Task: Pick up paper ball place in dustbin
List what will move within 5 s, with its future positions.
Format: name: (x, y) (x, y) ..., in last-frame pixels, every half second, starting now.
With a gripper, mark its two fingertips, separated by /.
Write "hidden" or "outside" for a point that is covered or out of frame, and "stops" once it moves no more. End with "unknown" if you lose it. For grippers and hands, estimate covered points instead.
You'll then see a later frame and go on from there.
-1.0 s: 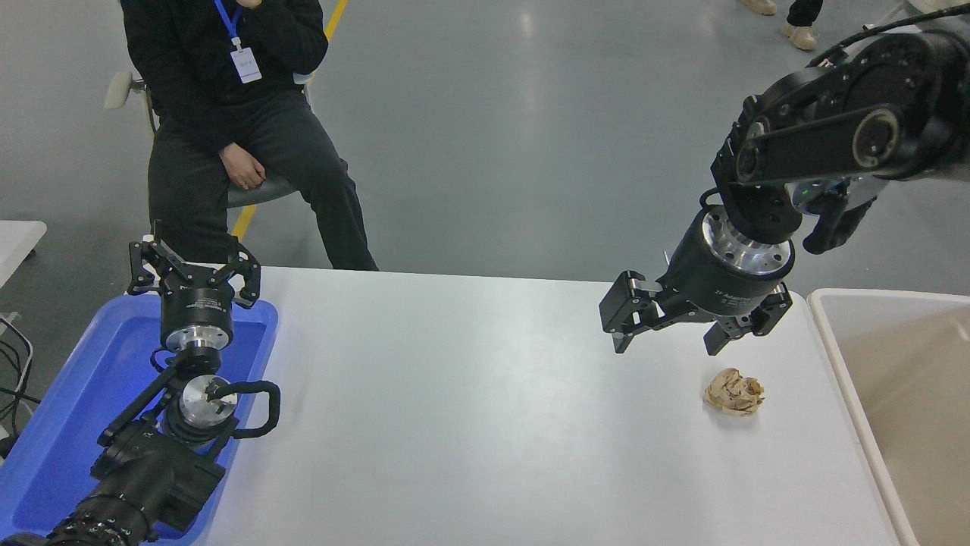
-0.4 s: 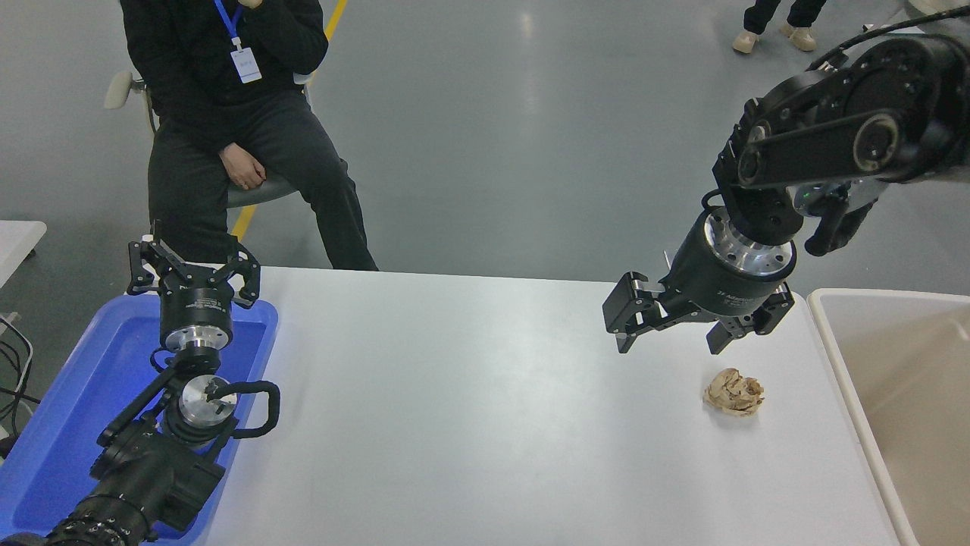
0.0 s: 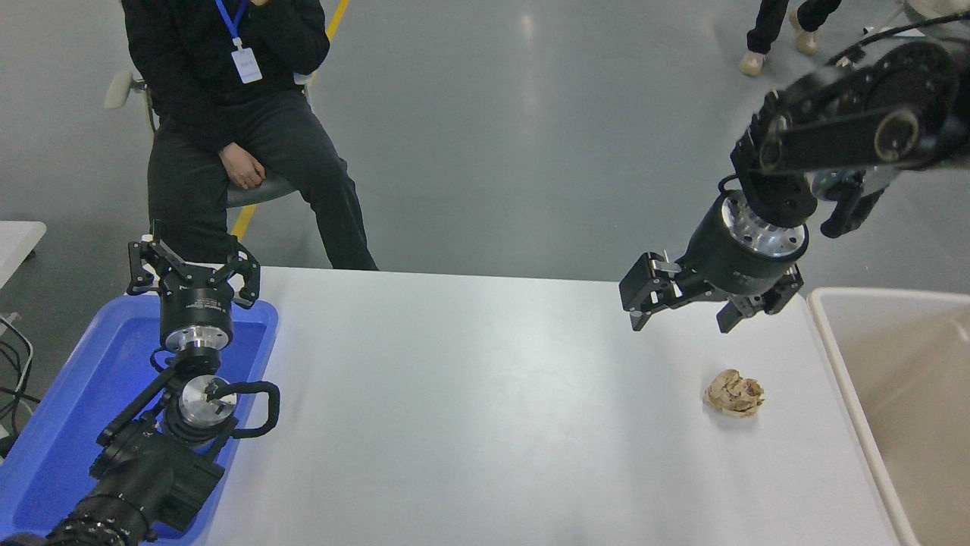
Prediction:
crumpled brown paper ball: (735, 393) (735, 393) (735, 393) (735, 393) (735, 393) (734, 398) (732, 394) (755, 349) (822, 251) (919, 178) hidden
right gripper: (637, 326)/(723, 329) (672, 304)/(747, 304) (714, 339)/(781, 342) (705, 366)/(757, 370) (697, 383)/(744, 390) (706, 393)/(738, 397) (709, 387)/(737, 391) (735, 343)/(764, 344) (799, 245)/(839, 244) (896, 169)/(936, 168) outside

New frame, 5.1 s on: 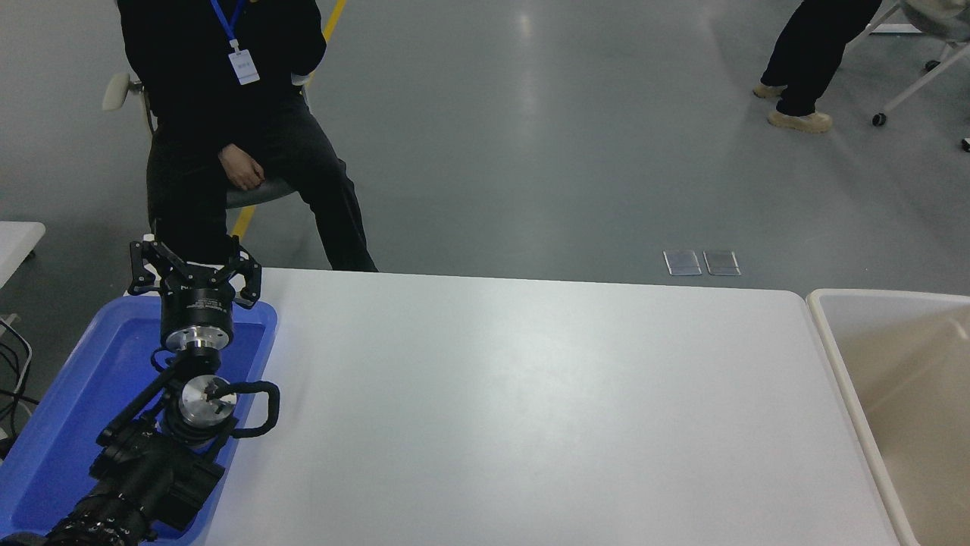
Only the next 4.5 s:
right gripper: outside outside outside outside (946, 412)/(968, 390) (936, 384)/(965, 327) (892, 329)/(946, 253) (781, 260)/(848, 203) (684, 241)/(743, 199) (668, 253)/(731, 215)

